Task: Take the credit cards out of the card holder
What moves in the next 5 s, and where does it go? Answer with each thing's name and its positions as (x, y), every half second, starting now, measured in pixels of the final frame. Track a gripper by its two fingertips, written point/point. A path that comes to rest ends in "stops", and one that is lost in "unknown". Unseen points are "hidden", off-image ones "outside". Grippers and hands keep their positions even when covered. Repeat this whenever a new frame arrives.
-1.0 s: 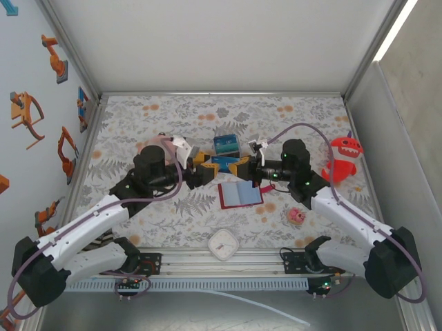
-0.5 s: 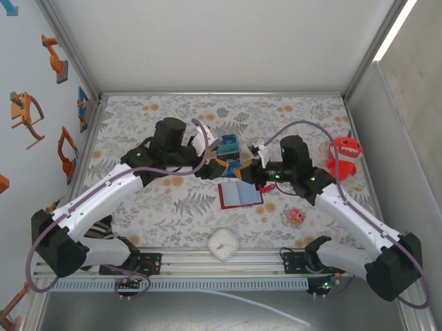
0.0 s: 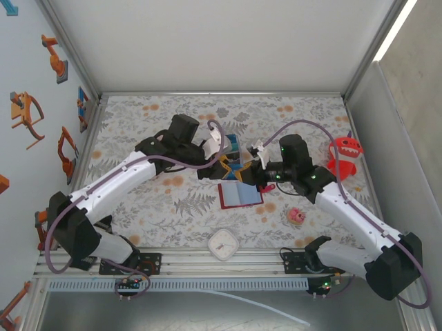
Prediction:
blue credit card: (231, 169) (229, 160) (225, 141) (226, 135) (225, 137) stops
robot's left gripper: (228, 162)/(231, 170) (229, 165)/(229, 165) (221, 140)/(221, 140) (227, 133)/(227, 133) (226, 135)/(226, 135) (225, 135)/(226, 136) (223, 131)/(226, 139) (199, 109)/(216, 128) (145, 134)/(171, 139) (109, 161)/(136, 156) (115, 161)/(140, 156)
robot's right gripper: (235, 173)/(235, 173) (237, 171)/(245, 163) (255, 163)/(275, 158) (265, 159)/(286, 158) (266, 160)/(287, 159) (266, 160)/(287, 159) (266, 161)/(287, 160) (278, 157)/(303, 158) (292, 158)/(321, 161) (314, 162)/(342, 170) (319, 161)/(344, 172)

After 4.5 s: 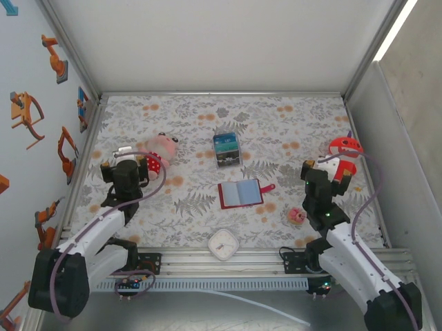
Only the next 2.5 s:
robot's left gripper: (109, 162)/(135, 156) (115, 161)/(140, 156) (121, 155)/(145, 152) stops
robot's right gripper: (315, 162)/(342, 170) (319, 161)/(344, 171) (321, 158)/(345, 169) (312, 158)/(336, 166) (302, 160)/(325, 164) (299, 151)/(323, 154)

